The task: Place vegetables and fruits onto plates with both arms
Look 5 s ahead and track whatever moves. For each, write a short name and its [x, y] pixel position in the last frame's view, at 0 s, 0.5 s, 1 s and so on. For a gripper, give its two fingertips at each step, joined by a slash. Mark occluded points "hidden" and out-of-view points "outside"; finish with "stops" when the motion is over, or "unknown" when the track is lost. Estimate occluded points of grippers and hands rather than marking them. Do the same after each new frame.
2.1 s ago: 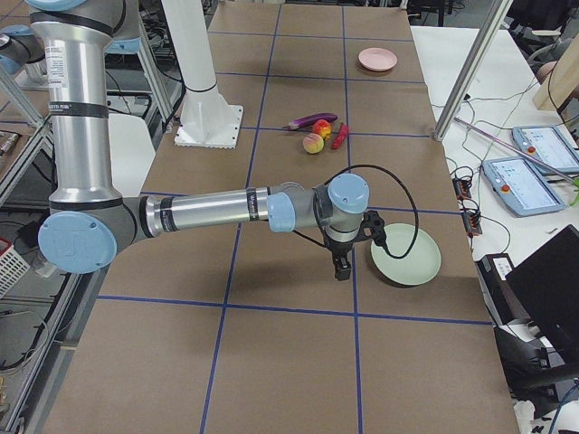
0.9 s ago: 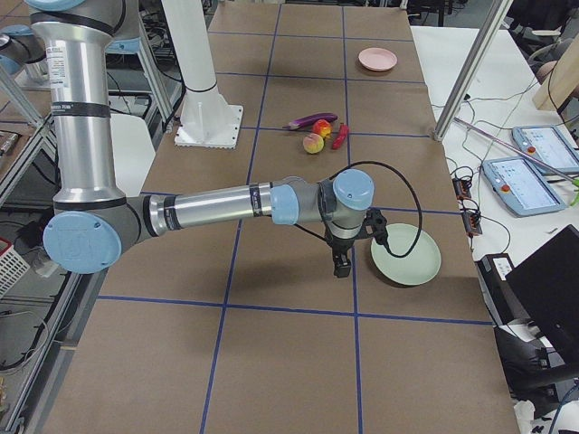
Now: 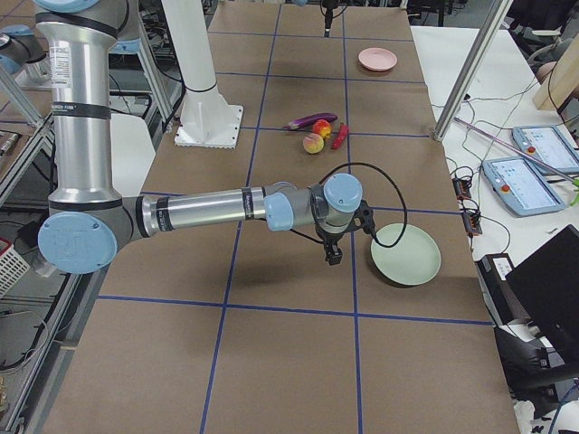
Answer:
purple eggplant: [311, 120] [311, 120] [311, 120] [311, 120] [313, 118] [318, 109] [323, 99] [335, 84] [364, 53] [370, 53] [376, 52]
robot's left gripper: [327, 33]/[326, 38] [324, 60]/[324, 66] [328, 84]/[327, 92] [327, 104]/[328, 115] [322, 111]/[323, 123] [321, 116]/[322, 123] [328, 106]/[330, 111] [352, 70]/[354, 74] [373, 47]/[376, 51] [384, 40]/[387, 44] [385, 38]/[390, 44]
robot's right gripper: [320, 230]/[329, 258] [314, 219]/[323, 246] [312, 209]/[318, 235] [308, 209]/[313, 235] [303, 213]/[308, 239] [303, 213]/[307, 239] [312, 204]/[316, 230] [328, 180]/[332, 205] [331, 171]/[335, 196] [331, 171]/[335, 195] [328, 161]/[330, 183]

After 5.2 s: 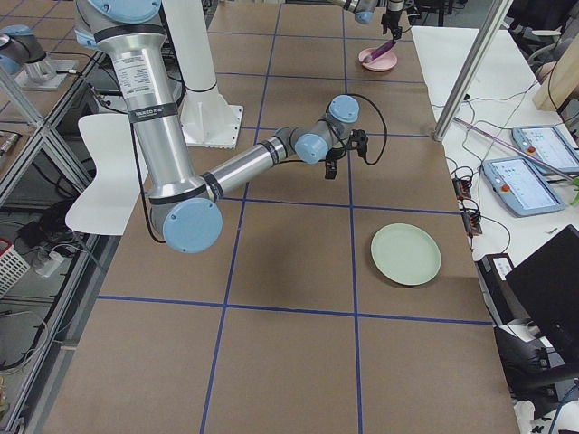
yellow-pink peach: hidden hidden hidden [313, 143] [313, 143] [314, 143] [324, 145] [338, 147] [364, 172] [393, 199] [422, 227]
robot's left gripper: [385, 35]/[393, 44] [391, 33]/[400, 41] [391, 34]/[399, 42] [390, 36]/[399, 44] [389, 36]/[398, 44] [389, 36]/[398, 44] [388, 37]/[398, 44] [381, 53]/[392, 59] [362, 86]/[377, 91] [347, 109]/[363, 115] [342, 119]/[359, 125]
robot's right gripper: [325, 154]/[326, 175] [317, 139]/[315, 157] [313, 130]/[309, 147] [312, 129]/[308, 146] [314, 131]/[310, 148] [315, 135]/[311, 151] [315, 136]/[311, 151] [336, 138]/[331, 154] [375, 164]/[371, 181] [409, 192]/[407, 209] [424, 221]/[422, 237]

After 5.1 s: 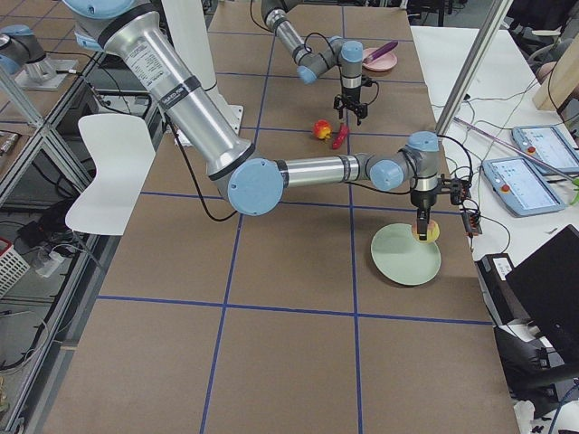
yellow-pink peach: [425, 231] [423, 245] [421, 259] [421, 268] [425, 265] stops
red chili pepper: [340, 137] [340, 137] [340, 137] [346, 129] [363, 107] [379, 86] [385, 73] [388, 64] [390, 56] [389, 59] [388, 61]
robot's left gripper: [342, 119]/[359, 125] [340, 124]/[357, 130] [335, 128]/[351, 135] [336, 132]/[347, 136] [360, 114]/[367, 116] [386, 76]/[393, 77] [394, 46]/[399, 49] [395, 43]/[400, 45] [392, 53]/[397, 55] [386, 49]/[399, 54] [384, 48]/[398, 53]
robot's right gripper: [424, 223]/[422, 239] [423, 233]/[422, 251] [423, 232]/[422, 251] [425, 229]/[424, 248] [429, 224]/[427, 244] [429, 213]/[427, 234] [408, 192]/[405, 214] [397, 180]/[393, 203] [385, 168]/[380, 189] [355, 138]/[346, 157] [335, 119]/[323, 135]

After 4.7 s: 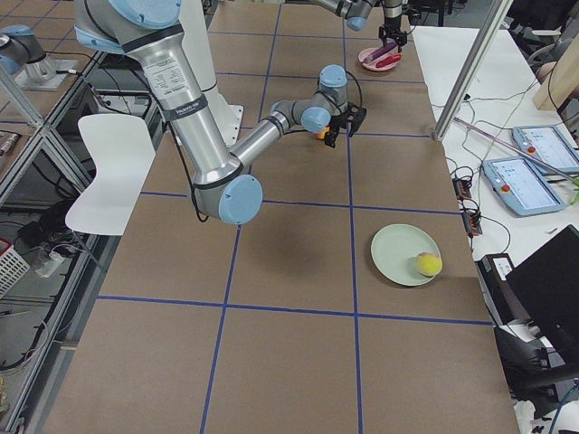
red-yellow pomegranate: [322, 129] [322, 129] [322, 129] [322, 129] [322, 129] [322, 130] [349, 153] [385, 184] [407, 218] [412, 242] [412, 243]
robot's left gripper: [385, 48]/[399, 53] [383, 50]/[396, 55] [381, 53]/[395, 57] [381, 54]/[396, 58] [381, 54]/[396, 58] [381, 55]/[395, 59] [380, 56]/[395, 59] [372, 56]/[386, 59] [368, 57]/[383, 61] [367, 58]/[382, 61] [354, 46]/[365, 52]
robot's right gripper: [344, 130]/[334, 147] [334, 116]/[322, 130] [331, 118]/[317, 131] [330, 120]/[316, 133] [329, 122]/[314, 134] [327, 124]/[314, 134] [341, 127]/[329, 138] [388, 159]/[378, 173] [415, 216]/[409, 231] [414, 228]/[408, 247] [410, 216]/[406, 238]

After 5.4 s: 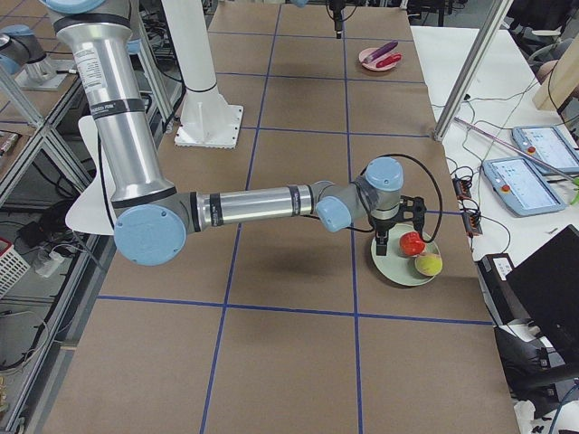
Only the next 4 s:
robot's left gripper: [337, 32]/[339, 40] [325, 24]/[323, 33] [320, 21]/[318, 29] [320, 19]/[317, 27] [320, 18]/[317, 26] [320, 18]/[317, 26] [319, 16]/[317, 24] [323, 5]/[321, 13] outside/[322, 7]
robot's right gripper: [383, 225]/[382, 251] [350, 243]/[353, 272] [330, 245]/[335, 274] [323, 242]/[327, 271] [321, 243]/[324, 272] [321, 242]/[324, 271] [322, 241]/[325, 270] [326, 234]/[329, 263] [323, 237]/[325, 265]

